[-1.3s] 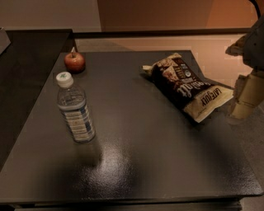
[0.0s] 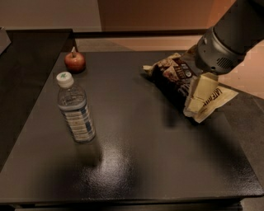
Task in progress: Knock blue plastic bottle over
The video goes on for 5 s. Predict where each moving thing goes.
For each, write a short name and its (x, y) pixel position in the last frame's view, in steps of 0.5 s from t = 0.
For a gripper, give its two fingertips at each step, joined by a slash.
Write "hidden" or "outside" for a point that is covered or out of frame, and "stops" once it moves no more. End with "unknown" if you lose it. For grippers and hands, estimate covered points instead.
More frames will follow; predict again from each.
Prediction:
clear plastic bottle with blue label: (76, 109) (76, 109) (76, 109) (76, 109) (76, 109) (76, 109) (76, 109) (76, 108) (82, 99) (90, 85) (106, 73)
robot gripper: (188, 114)/(181, 58) (166, 114)/(155, 62) (149, 119)/(133, 65) (135, 125)/(113, 69) (120, 132)/(93, 73) (102, 132)/(78, 71) (89, 132)/(69, 72) (78, 123)/(71, 83) (79, 111)/(76, 79) (87, 97)/(84, 68) (101, 84)/(99, 56)

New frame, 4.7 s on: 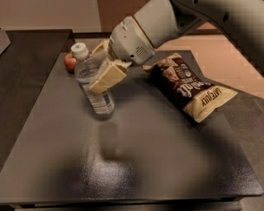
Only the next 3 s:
clear plastic bottle with blue label: (93, 80) (111, 74) (127, 77) (132, 85) (131, 93) (124, 98) (109, 96)
robot gripper: (90, 92)/(87, 64) (107, 84)/(103, 57) (123, 84)/(115, 61) (129, 94)/(121, 71) (129, 104)/(120, 81) (129, 118)/(113, 86) (132, 134)/(103, 76)

